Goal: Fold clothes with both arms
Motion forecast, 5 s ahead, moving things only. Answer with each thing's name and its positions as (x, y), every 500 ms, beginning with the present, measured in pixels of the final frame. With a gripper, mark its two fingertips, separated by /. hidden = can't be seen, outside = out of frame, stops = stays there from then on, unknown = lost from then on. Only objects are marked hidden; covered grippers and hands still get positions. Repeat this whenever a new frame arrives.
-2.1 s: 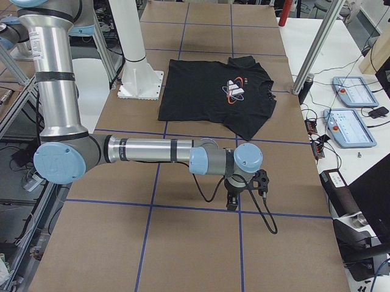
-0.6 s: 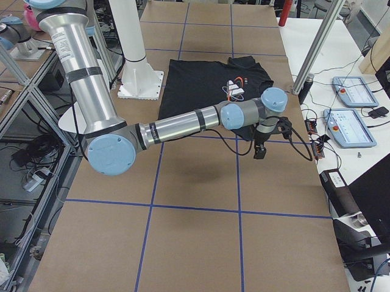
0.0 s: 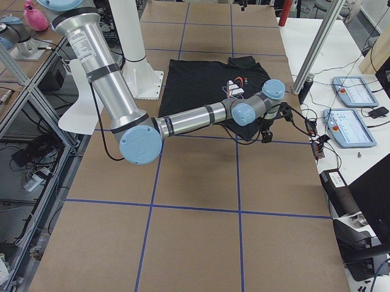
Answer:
robot's right gripper: (257, 126)/(263, 142) (254, 121)/(260, 135) (250, 122)/(257, 134) (249, 128)/(255, 139) (248, 130)/(253, 139) (247, 132)/(252, 140) (246, 133)/(251, 141) (246, 135)/(250, 142) (246, 136)/(250, 143) (247, 137)/(249, 142) (248, 139)/(248, 140)

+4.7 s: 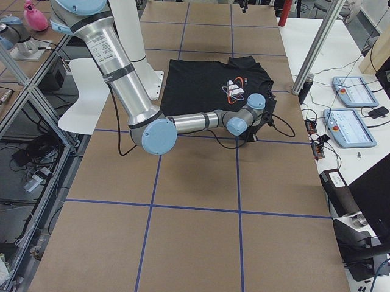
robot's left gripper: (246, 9)/(244, 13) (246, 9)/(244, 13) (246, 9)/(244, 13) (246, 9)/(244, 13) (246, 9)/(244, 13) (246, 9)/(244, 13) (246, 9)/(244, 13) (246, 10)/(244, 13) (248, 22)/(247, 25) (252, 42)/(252, 45) (253, 49)/(253, 52)
robot's right gripper: (247, 138)/(249, 141) (249, 138)/(249, 138) (252, 127)/(252, 127) (252, 108)/(252, 109) (253, 95)/(253, 95) (255, 90)/(255, 90) (254, 87)/(257, 91) (259, 82)/(265, 93) (267, 80)/(272, 93) (267, 85)/(272, 99) (267, 87)/(272, 101)

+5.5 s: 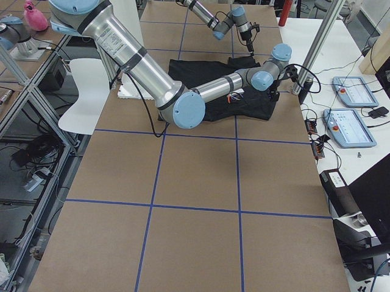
robot's left gripper: (253, 52)/(252, 56) (252, 54)/(252, 57) (252, 55)/(252, 58) (252, 55)/(251, 58) (252, 55)/(251, 58) (252, 56)/(252, 58) (252, 57)/(252, 57) (252, 57)/(252, 57) (253, 55)/(253, 55) (251, 52)/(252, 52) (248, 60)/(248, 60)

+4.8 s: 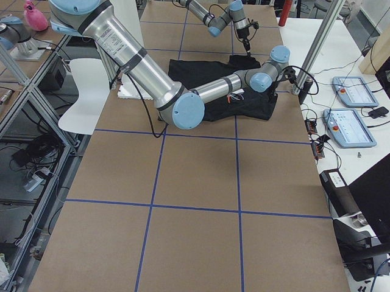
robot's left gripper: (249, 55)/(249, 55) (246, 66)/(246, 66) (246, 71)/(246, 71) (252, 73)/(252, 73) (253, 74)/(253, 74) (253, 74)/(254, 74) (253, 73)/(255, 74) (251, 68)/(254, 69) (239, 54)/(242, 55) (224, 39)/(226, 40) (216, 33)/(218, 33)
robot's right gripper: (265, 89)/(270, 102) (265, 90)/(269, 103) (265, 90)/(269, 104) (265, 91)/(269, 105) (264, 93)/(269, 106) (264, 94)/(268, 107) (264, 94)/(268, 107) (262, 93)/(266, 107) (252, 94)/(254, 108) (237, 93)/(237, 107) (213, 101)/(212, 114)

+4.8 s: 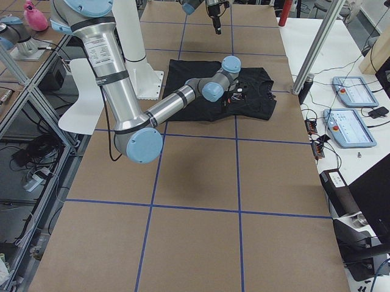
robot's right gripper: (223, 98)/(222, 112) (196, 101)/(194, 115) (172, 105)/(170, 118) (162, 106)/(160, 117) (160, 109)/(158, 119) (160, 112)/(159, 122) (160, 115)/(159, 123) (161, 116)/(160, 123) (161, 117)/(160, 122) stops

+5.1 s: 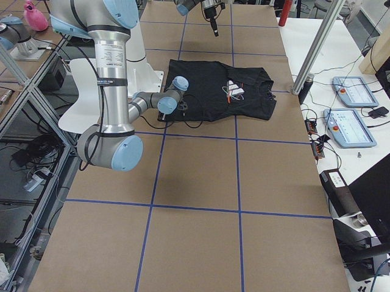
robot's left gripper: (216, 35)/(217, 37) (217, 35)/(217, 36) (213, 37)/(214, 38) (193, 48)/(194, 49) (177, 54)/(177, 57) (173, 55)/(173, 59) (172, 57)/(172, 61) (171, 57)/(171, 61) stops
robot's right gripper: (159, 120)/(159, 120) (160, 117)/(160, 117) (162, 108)/(162, 108) (167, 100)/(167, 100) (169, 96)/(169, 96) stops

